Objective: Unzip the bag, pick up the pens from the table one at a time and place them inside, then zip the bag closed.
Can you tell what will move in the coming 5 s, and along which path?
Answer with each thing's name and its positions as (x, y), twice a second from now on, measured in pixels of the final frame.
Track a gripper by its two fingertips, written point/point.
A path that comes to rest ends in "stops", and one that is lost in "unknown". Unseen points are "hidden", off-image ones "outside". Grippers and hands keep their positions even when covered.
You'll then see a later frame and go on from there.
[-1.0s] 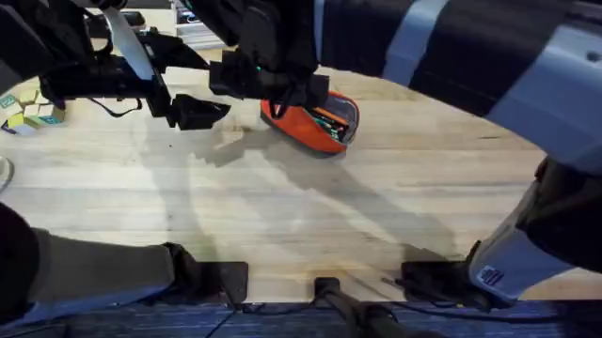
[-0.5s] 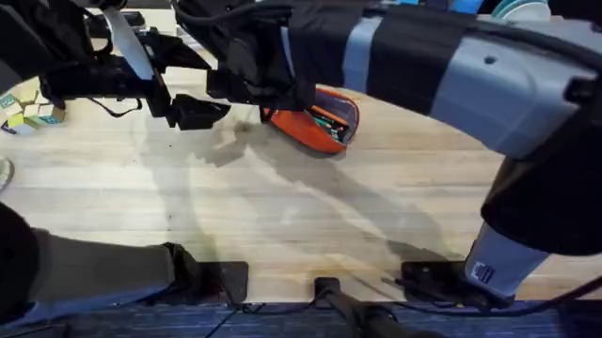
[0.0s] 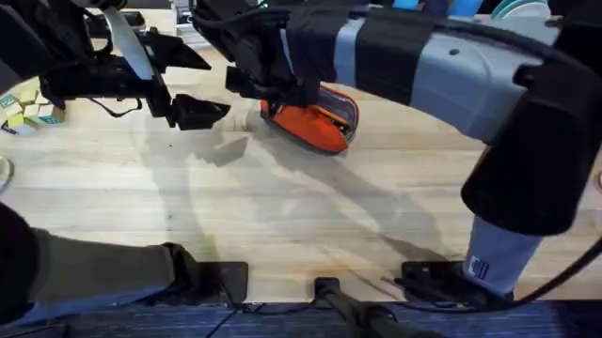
robot's left gripper: (211, 67)/(230, 103) (211, 68)/(230, 103) (211, 68)/(230, 103) (211, 68)/(230, 103) (217, 57)/(235, 96) (246, 65)/(258, 100) (269, 69)/(277, 105) (271, 72)/(277, 104) (276, 89)/(276, 89) (276, 89)/(276, 89) (280, 90)/(280, 90)
robot's right gripper: (258, 88)/(295, 95) (280, 91)/(289, 93) (284, 92)/(285, 92) (284, 78)/(284, 78) (283, 80)/(283, 80) (283, 83)/(283, 83) (281, 82)/(281, 82) (281, 82)/(281, 82) (281, 83)/(281, 83) (296, 90)/(296, 90) (333, 93)/(333, 93)

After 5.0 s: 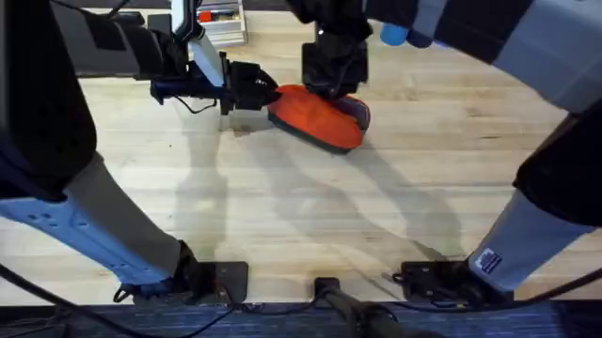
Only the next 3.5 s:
orange zippered pouch: (319, 118) (321, 114) (323, 110) stops
robot's left gripper: (280, 90)/(280, 90) (281, 91)/(281, 91) (282, 91)/(282, 91) (282, 91)/(283, 91) (283, 91)/(283, 91) (281, 91)/(281, 91) (275, 74)/(282, 107) (272, 86)/(280, 117)
robot's right gripper: (333, 93)/(333, 93) (373, 96)/(373, 96) (389, 91)/(389, 91) (391, 103)/(391, 103) (390, 115)/(390, 115) (384, 74)/(435, 82) (382, 68)/(435, 76) (381, 69)/(435, 75)

